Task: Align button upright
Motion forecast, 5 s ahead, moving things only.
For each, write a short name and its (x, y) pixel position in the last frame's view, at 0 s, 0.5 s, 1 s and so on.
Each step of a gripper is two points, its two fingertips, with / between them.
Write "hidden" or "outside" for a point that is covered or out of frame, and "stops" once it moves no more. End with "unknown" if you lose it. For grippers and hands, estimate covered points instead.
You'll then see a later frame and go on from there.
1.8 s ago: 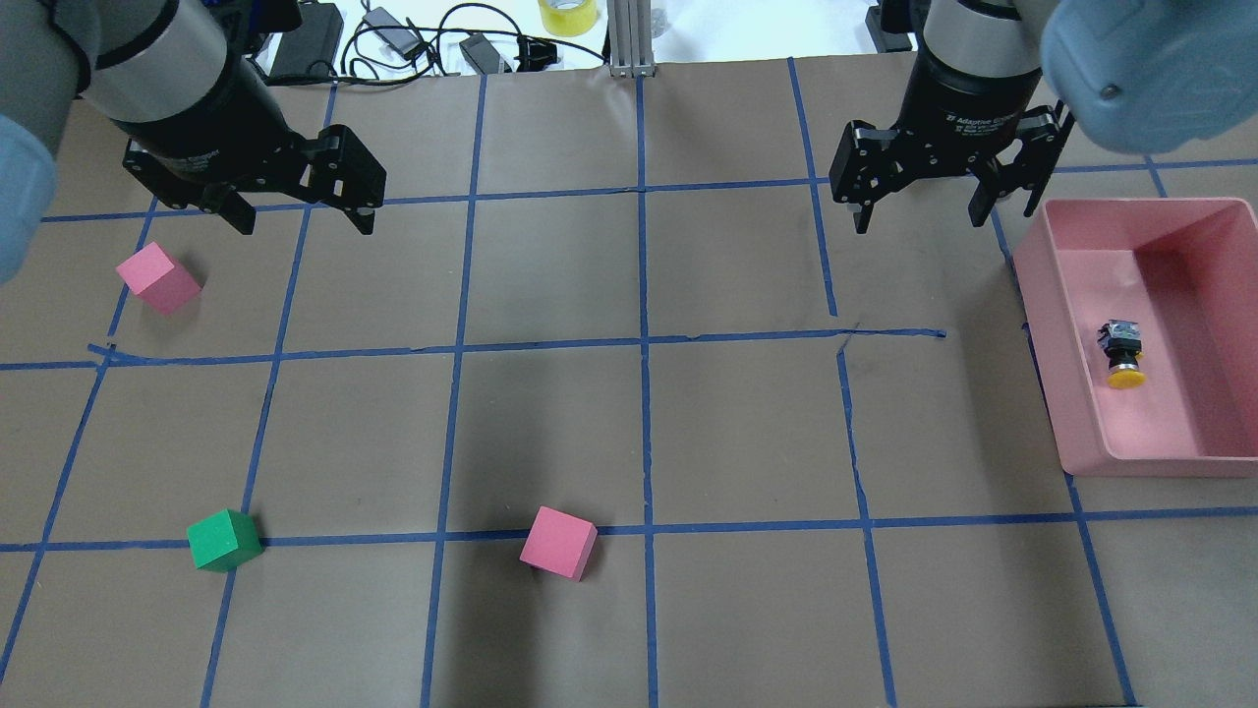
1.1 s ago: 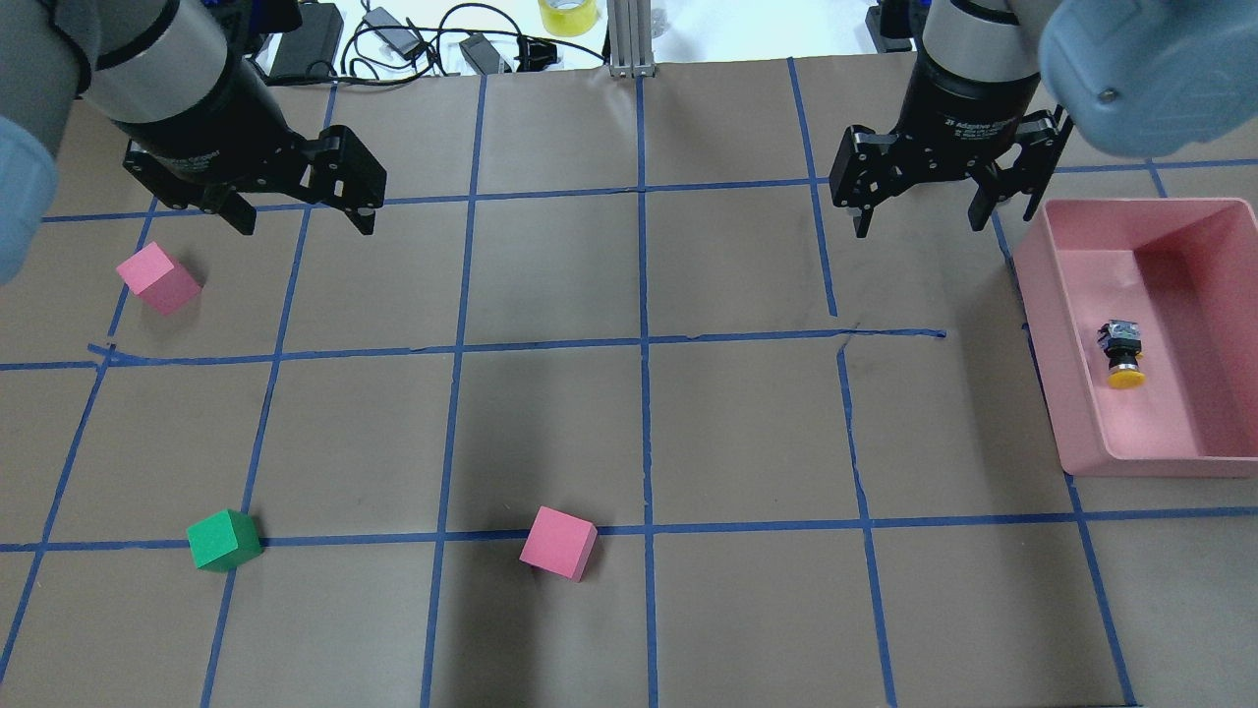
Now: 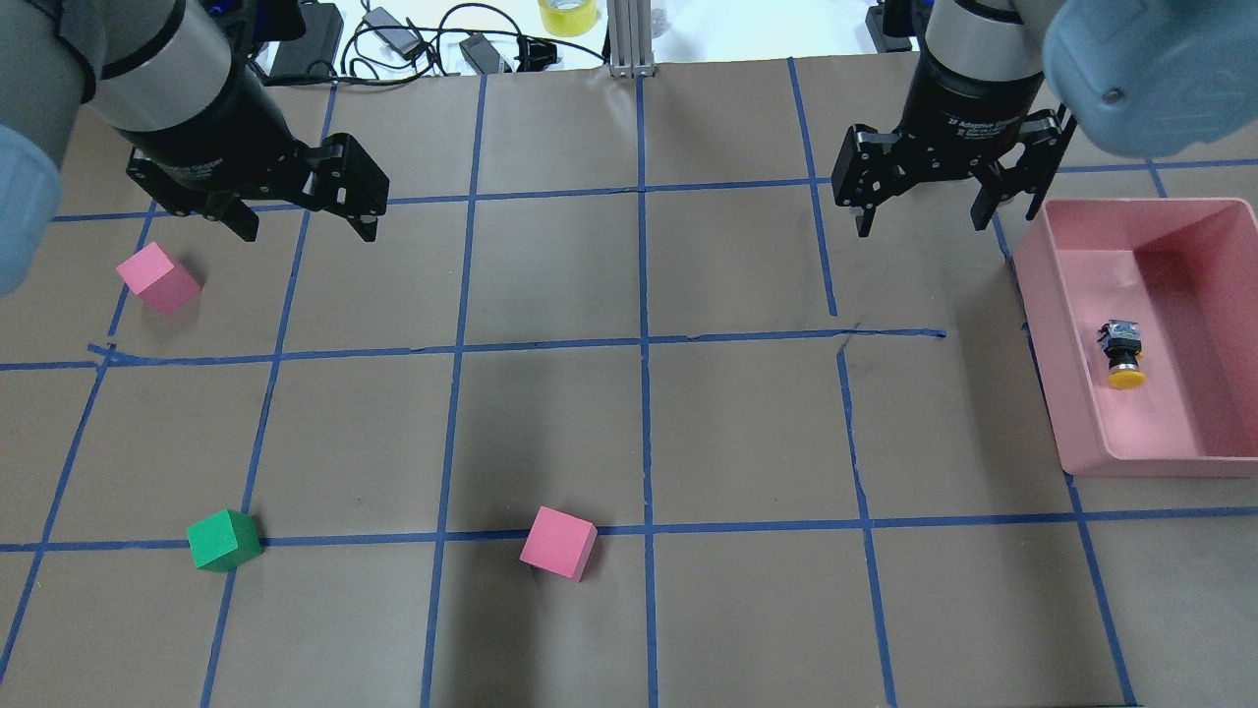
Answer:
yellow-capped black push button: (1122, 354) (1122, 354) (1122, 354) (1122, 354) (1122, 354) (1122, 354) (1126, 351) (1130, 348) (1135, 342) (1148, 291) (1142, 246)
robot's right gripper: (865, 229)/(971, 223) (883, 223)/(990, 218) (1089, 219)/(1190, 212) (1121, 268)/(1209, 270) (1088, 311)/(1169, 321) (1088, 346)/(1166, 358) (1080, 363)/(1157, 376) (1092, 370)/(1158, 382) (1119, 360)/(1154, 366) (1159, 318)/(1197, 324) (1131, 259)/(1171, 262)

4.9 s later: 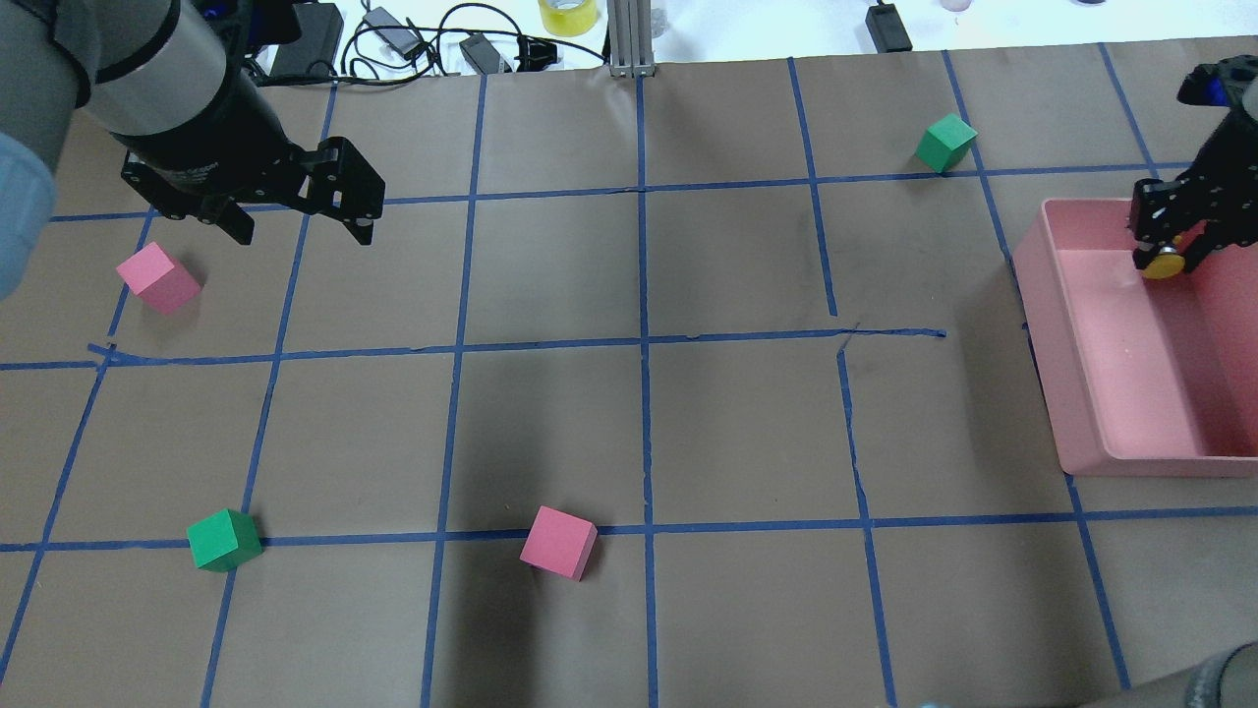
yellow-capped black push button: (1160, 246) (1013, 244) (866, 242) (746, 245) (705, 266) (663, 287) (639, 298) (633, 301) (627, 303) stops
robot's right gripper: (1145, 265)/(1185, 268) (993, 244)/(1030, 243) (823, 245)/(858, 245) (722, 264)/(754, 266) (668, 297)/(699, 297) (639, 315)/(669, 315) (624, 315)/(653, 315) (619, 321)/(648, 322) stops

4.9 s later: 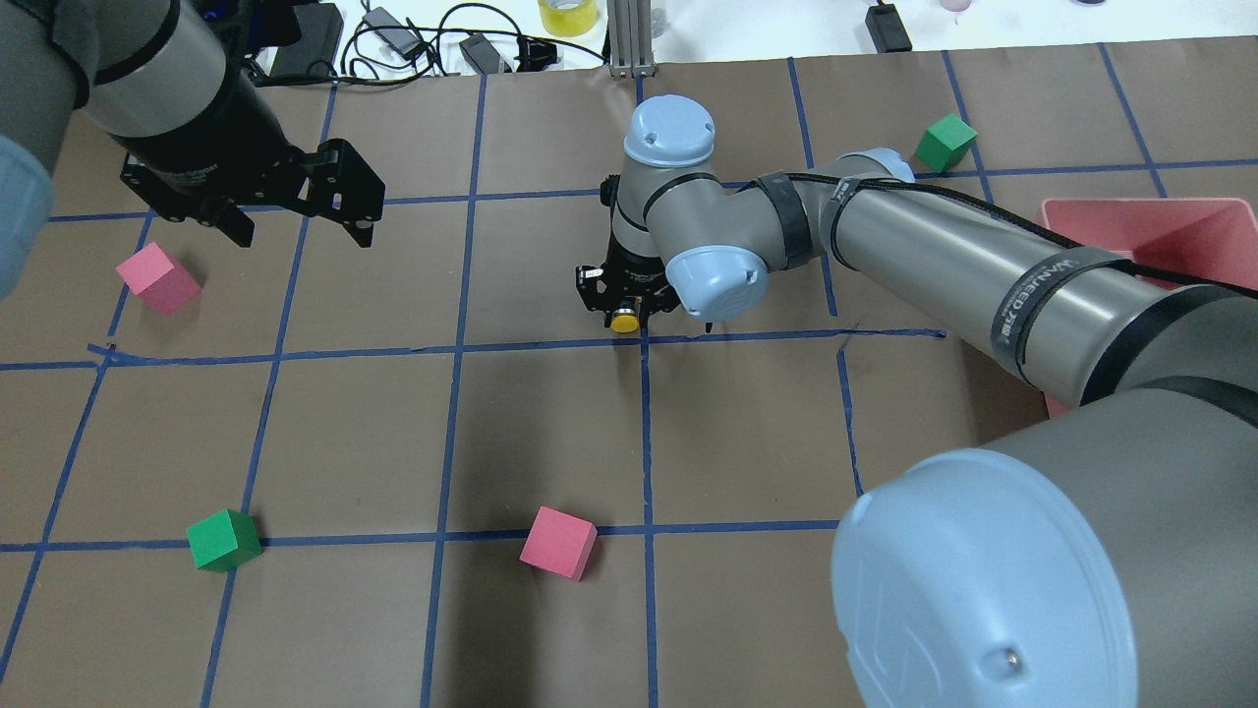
robot's left gripper: (253, 237)/(363, 236) (253, 238)/(363, 236) (272, 261)/(379, 257) (359, 296)/(457, 282) (477, 332)/(558, 317) (535, 329)/(609, 317) (569, 325)/(638, 316) (580, 330)/(646, 321) (592, 323)/(655, 315) (605, 319)/(650, 315) (617, 299)/(647, 295)
robot's right gripper: (610, 321)/(640, 322) (598, 310)/(647, 312) (595, 294)/(656, 295) (624, 290)/(702, 292) (735, 262)/(823, 266) (801, 239)/(902, 241) (816, 235)/(920, 235) (847, 233)/(952, 230) (861, 220)/(967, 216) stops

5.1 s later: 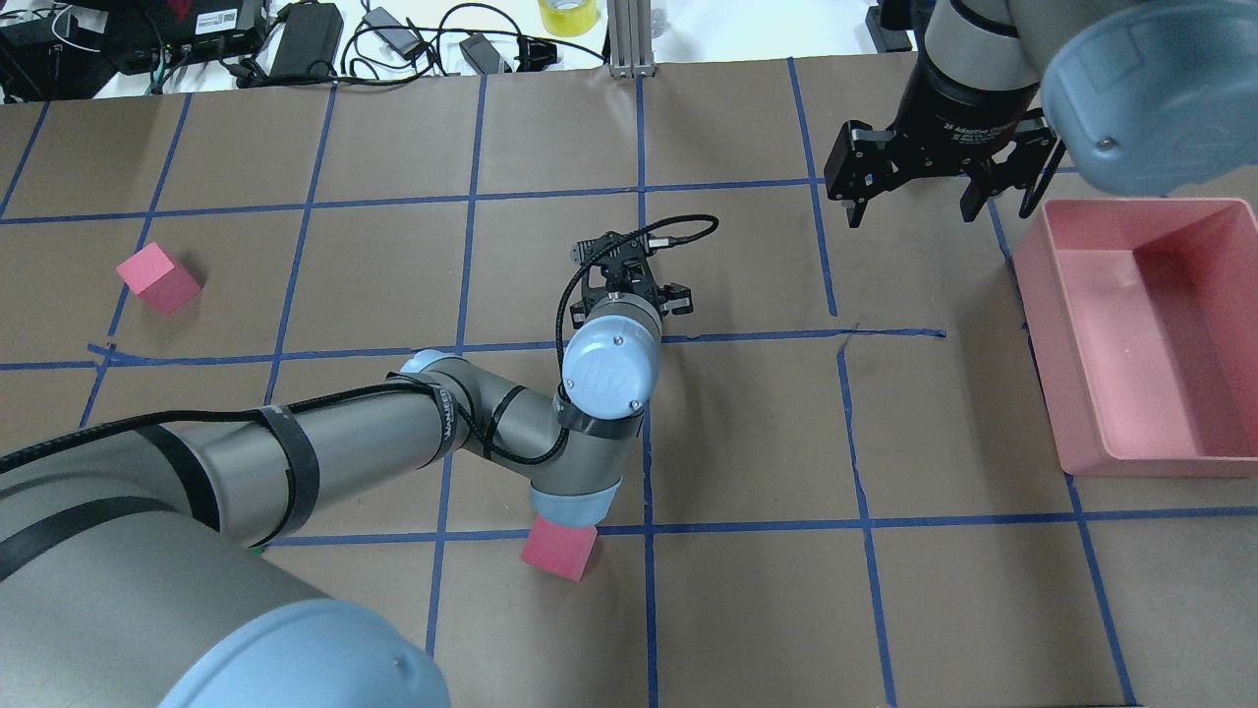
robot's left gripper: (619, 293)/(648, 289) (625, 312)/(655, 302) (635, 327)/(662, 306) (640, 334)/(664, 311) (649, 350)/(671, 326) (632, 355)/(669, 317) (571, 325)/(634, 280) (449, 303)/(541, 284) (340, 269)/(445, 269) (302, 234)/(412, 227) (284, 233)/(395, 228)
robot's right gripper: (855, 219)/(960, 214) (854, 219)/(959, 214) (855, 218)/(959, 213) (854, 218)/(958, 213) (853, 218)/(957, 214) (852, 218)/(957, 213) (852, 217)/(957, 213) (838, 215)/(941, 213) stops

